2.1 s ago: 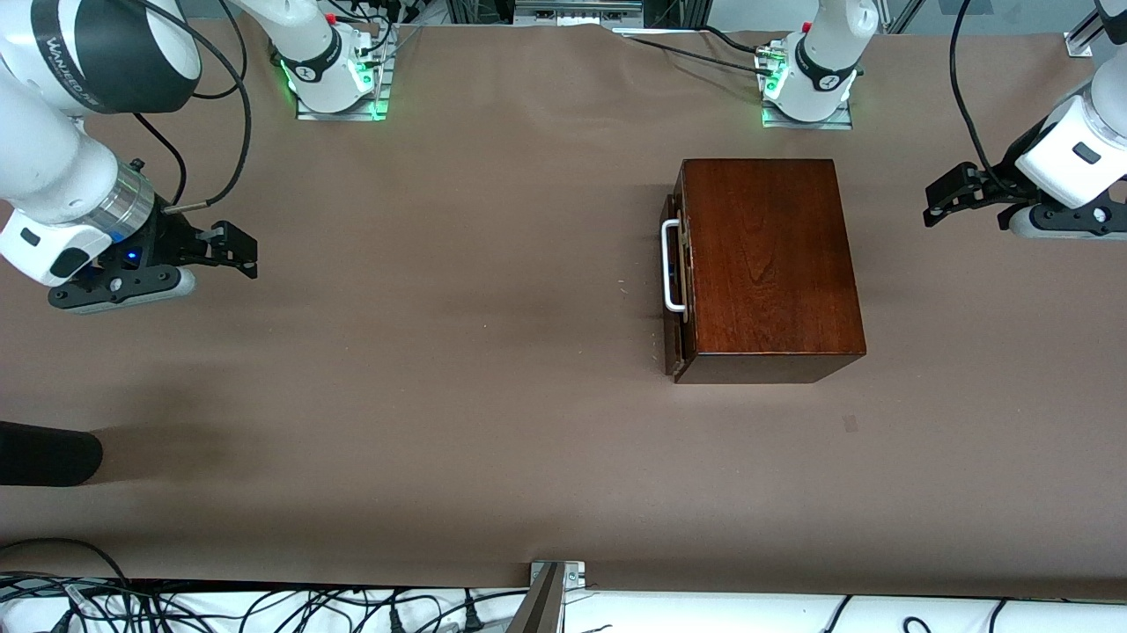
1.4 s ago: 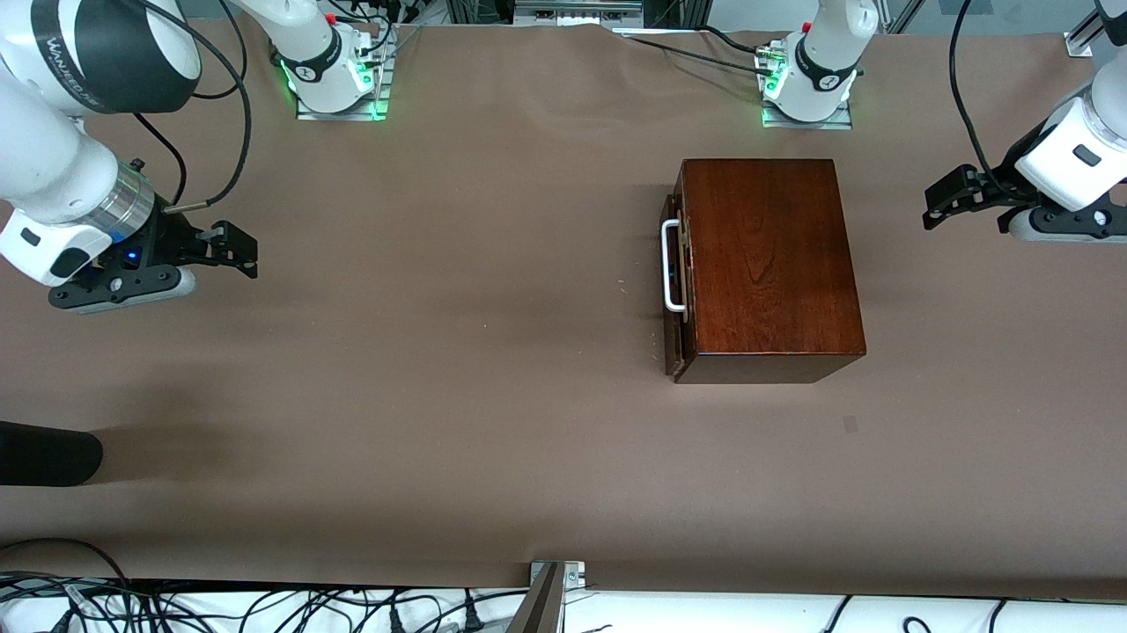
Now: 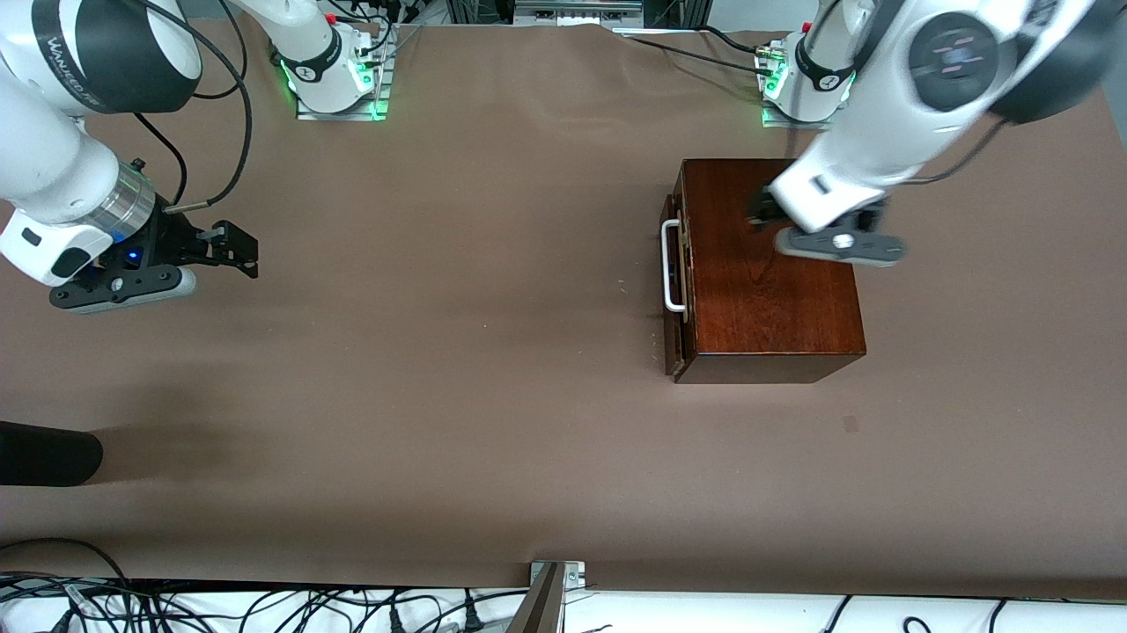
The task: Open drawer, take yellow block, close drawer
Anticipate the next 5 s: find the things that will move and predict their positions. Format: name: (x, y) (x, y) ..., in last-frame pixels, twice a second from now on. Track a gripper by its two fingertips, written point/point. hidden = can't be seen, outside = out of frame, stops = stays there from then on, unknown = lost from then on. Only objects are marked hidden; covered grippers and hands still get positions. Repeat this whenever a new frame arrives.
wooden drawer with white handle: (747, 267) (747, 267) (747, 267) (747, 267) (747, 267) (747, 267) (747, 267) (744, 267) (728, 267) (707, 267) (692, 267)
robot's left gripper: (763, 220)/(828, 228) (660, 234)/(719, 239) (634, 252)/(687, 255) (633, 255)/(685, 257) (628, 267)/(678, 268) (627, 268)/(677, 268) (626, 269)/(674, 269) (618, 270)/(666, 268) (600, 273)/(648, 269) (577, 273)/(625, 269) (568, 271)/(616, 267)

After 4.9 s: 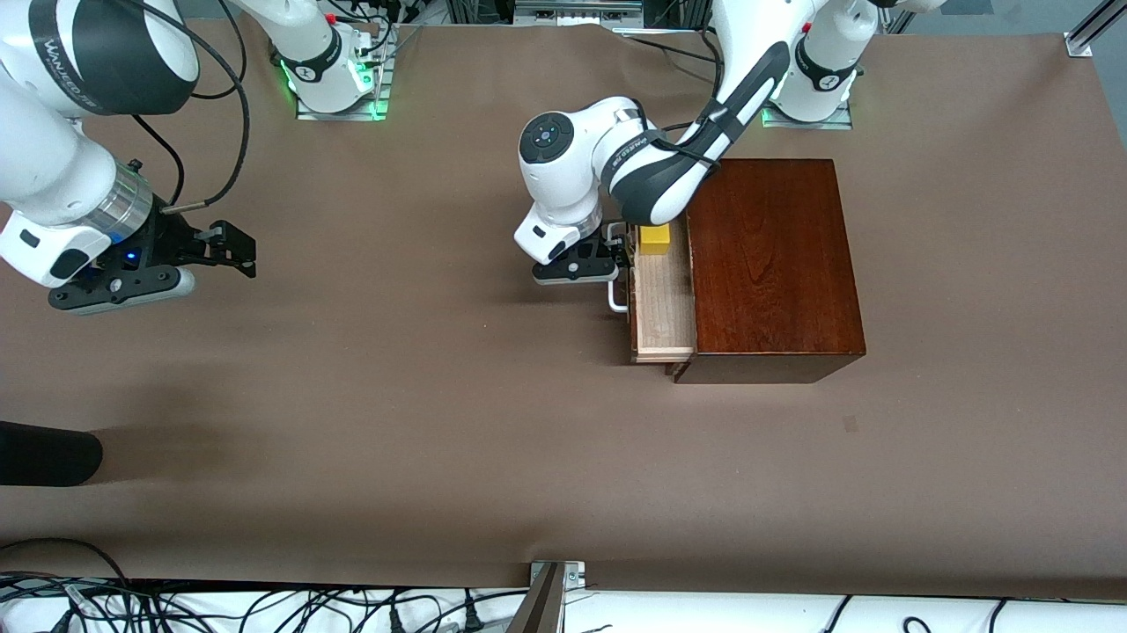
robot's left gripper: (565, 271)/(613, 268) (600, 254)/(654, 253) (719, 255)/(784, 260) (847, 264)/(916, 273) (934, 249)/(1006, 256) (937, 251)/(1008, 255) (939, 227)/(1010, 231) stops
robot's right gripper: (183, 285)/(250, 273) (183, 285)/(249, 273) (245, 278)/(309, 258) (456, 225)/(503, 184) (590, 205)/(611, 160) (642, 223)/(652, 180) (651, 240)/(655, 199) (652, 241)/(655, 201) (653, 248)/(655, 208) (654, 249)/(655, 225) (658, 247)/(660, 223)

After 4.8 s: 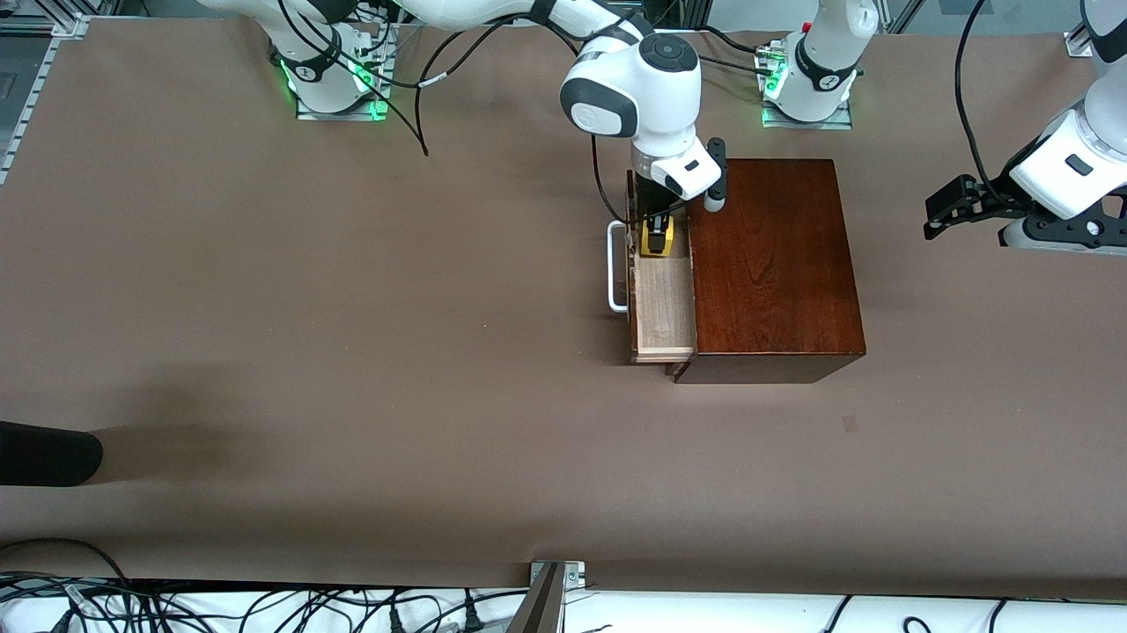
wooden drawer with white handle: (692, 267) (692, 267) (692, 267) (692, 267) (692, 267) (692, 267) (695, 267) (721, 267) (742, 267) stops
yellow block: (657, 236) (652, 212) (525, 289) (410, 297) (316, 306) stops
robot's left gripper: (935, 227)/(1006, 232) (934, 222)/(1006, 230) (913, 187)/(974, 223) (763, 136)/(786, 193) (659, 168)/(665, 227) (606, 216)/(595, 267) (611, 228)/(598, 275) (650, 229)/(639, 277) (674, 238)/(665, 288) (691, 232)/(684, 286) (800, 237)/(810, 300)
robot's right gripper: (656, 251)/(658, 228) (649, 230)/(656, 204) (510, 299)/(533, 270) (348, 326)/(377, 301) (302, 315)/(330, 299) (300, 319)/(327, 309) (305, 315)/(331, 311) (307, 316)/(334, 313) (279, 331)/(328, 326) (227, 310)/(286, 304) (163, 252)/(234, 245)

